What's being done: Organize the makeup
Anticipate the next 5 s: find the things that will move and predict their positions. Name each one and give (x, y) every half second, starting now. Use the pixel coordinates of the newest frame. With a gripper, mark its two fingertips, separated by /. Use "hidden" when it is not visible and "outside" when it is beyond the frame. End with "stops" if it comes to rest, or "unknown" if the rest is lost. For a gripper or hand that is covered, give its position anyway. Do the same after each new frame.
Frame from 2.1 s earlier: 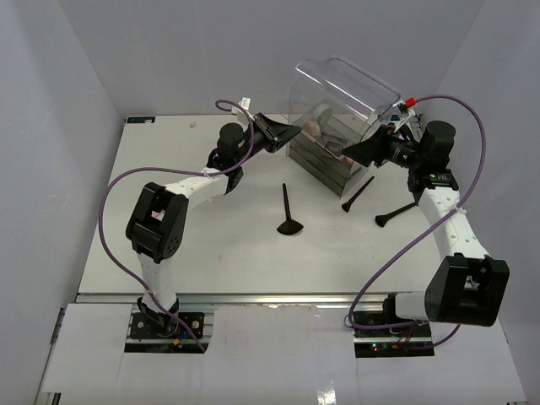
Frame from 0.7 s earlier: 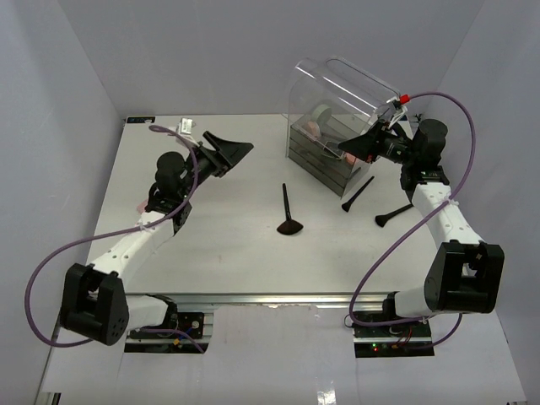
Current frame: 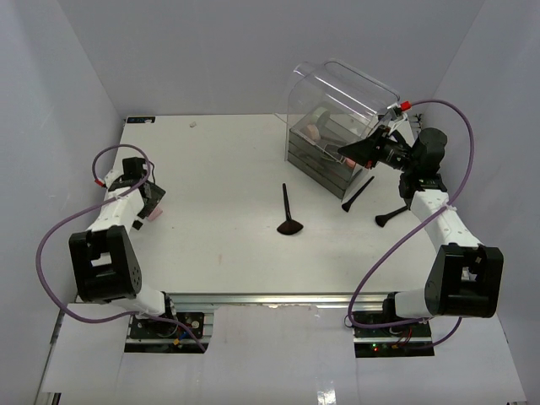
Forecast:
pink square makeup sponge: (151, 210) (151, 210) (152, 208) (153, 208) (152, 211) (178, 201) (269, 169) (314, 150) (325, 137) (336, 142) (345, 165)
robot's left gripper: (141, 223)/(156, 202) (137, 222)/(156, 205) (145, 218)/(161, 199) (145, 220)/(158, 199) (145, 217)/(153, 205) (176, 206)/(184, 194) (272, 169)/(280, 165) (312, 150)/(318, 145) (322, 141)/(329, 137) (325, 137)/(336, 130) (318, 144)/(331, 138)

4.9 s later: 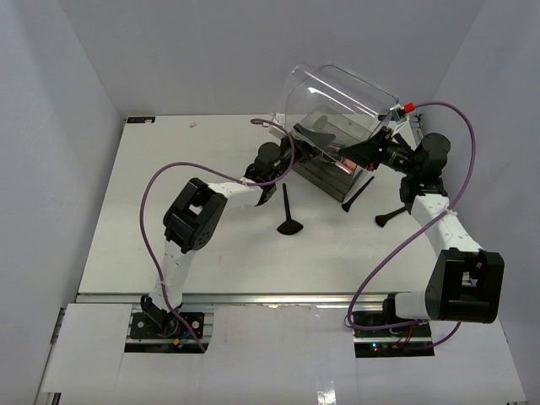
clear curved organizer lid: (331, 112) (327, 116) (327, 118) (327, 118) (328, 118) (328, 117) (328, 117) (328, 120) (329, 128) stops
robot's left gripper: (321, 142)/(333, 135) (307, 159)/(321, 153) (292, 183)/(309, 178) (276, 155)/(295, 154) (282, 150)/(300, 146) (280, 161)/(297, 155) (288, 150)/(304, 143) (288, 150)/(303, 143) (276, 169)/(291, 160) (280, 184)/(293, 175) (294, 175)/(299, 170)
robot's right gripper: (339, 150)/(339, 150) (337, 152)/(337, 152) (337, 154)/(337, 154) (337, 156)/(337, 156) (337, 154)/(338, 154) (337, 154)/(337, 154) (336, 156)/(338, 154) (347, 167)/(356, 158) (351, 183)/(362, 170) stops

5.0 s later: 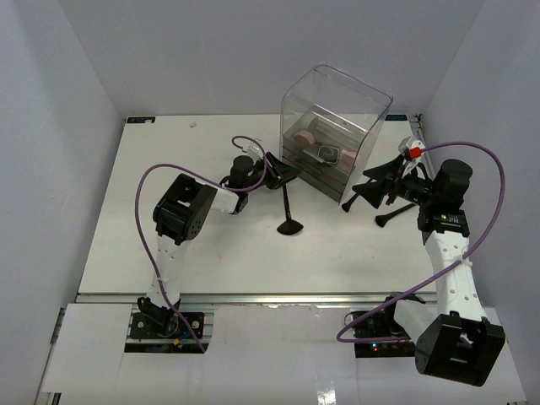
translucent gray organizer drawer: (320, 171) (320, 171) (320, 171) (320, 171) (320, 172) (320, 172) (316, 176) (309, 184) (305, 188) stops
robot's left gripper: (295, 175)/(299, 171) (301, 171)/(304, 167) (301, 173)/(304, 169) (302, 172)/(304, 168) (303, 172)/(304, 170) (304, 170)/(305, 170) (296, 182)/(296, 181) (286, 195)/(287, 194) (276, 182)/(281, 179) (223, 165)/(239, 163) (194, 183)/(217, 185)
robot's right gripper: (353, 185)/(363, 171) (353, 185)/(364, 171) (353, 185)/(364, 171) (354, 185)/(365, 171) (354, 185)/(365, 171) (355, 184)/(366, 171) (355, 184)/(366, 171) (356, 186)/(367, 173) (354, 189)/(365, 175) (294, 213)/(301, 192) (277, 222)/(285, 204)

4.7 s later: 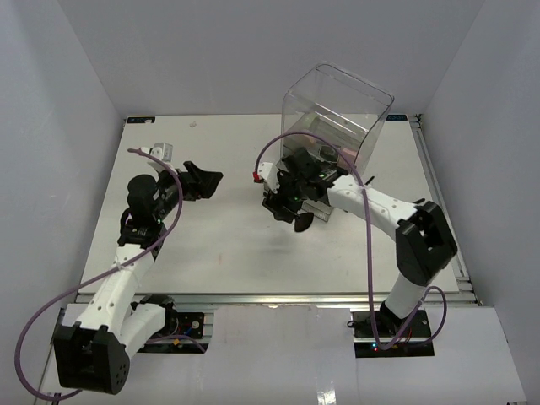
black fan brush: (292, 213) (292, 213) (288, 218) (281, 220) (298, 193) (304, 195) stops
robot's left gripper: (200, 173)/(221, 173) (193, 185)/(216, 187) stops
robot's right gripper: (276, 218)/(283, 198) (284, 224)/(292, 207) (284, 223)/(288, 214) (281, 226)/(282, 224) (299, 184)/(300, 181) (304, 190)/(311, 179) (344, 211)/(350, 193) (395, 231)/(393, 209) (399, 222)/(394, 203) (397, 219)/(394, 209) (392, 218)/(390, 213)

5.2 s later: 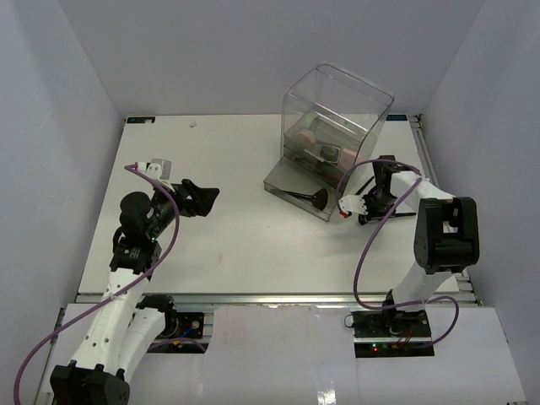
black round powder brush: (385, 217) (349, 211) (301, 179) (299, 193) stops
slim black makeup brush: (357, 195) hidden (357, 195) (357, 195) (357, 195) (357, 195) (357, 195) (357, 195) (365, 199) (376, 209) (365, 193)
robot's right gripper: (380, 219)/(379, 216) (341, 213)/(340, 209) (295, 178)/(296, 175) (299, 192)/(302, 182) (338, 205)/(350, 183) (364, 191)/(388, 190) (364, 177)/(381, 184) (364, 183)/(380, 189) (367, 187)/(371, 188) (379, 193)/(380, 193) (367, 173)/(368, 172)

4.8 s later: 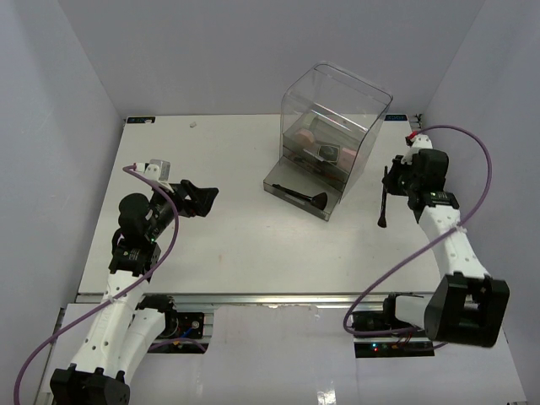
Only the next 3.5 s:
black fan brush: (304, 198) (304, 198) (304, 198) (304, 198) hidden hidden hidden (316, 173)
black round powder brush: (298, 195) (298, 195) (298, 195) (298, 195) hidden hidden hidden (310, 172)
slim black makeup brush: (384, 198) (327, 182) (311, 187) (314, 188) hidden hidden hidden hidden
translucent gray organizer drawer: (305, 188) (305, 188) (305, 188) (305, 188) (307, 185) (317, 174) (320, 171) (321, 170)
robot's right gripper: (384, 179)/(385, 179) (329, 179)/(330, 178) (292, 173)/(292, 172) (290, 185)/(294, 176) (279, 207)/(279, 206) (299, 183)/(302, 179) (306, 184)/(310, 178) (324, 166)/(330, 157)

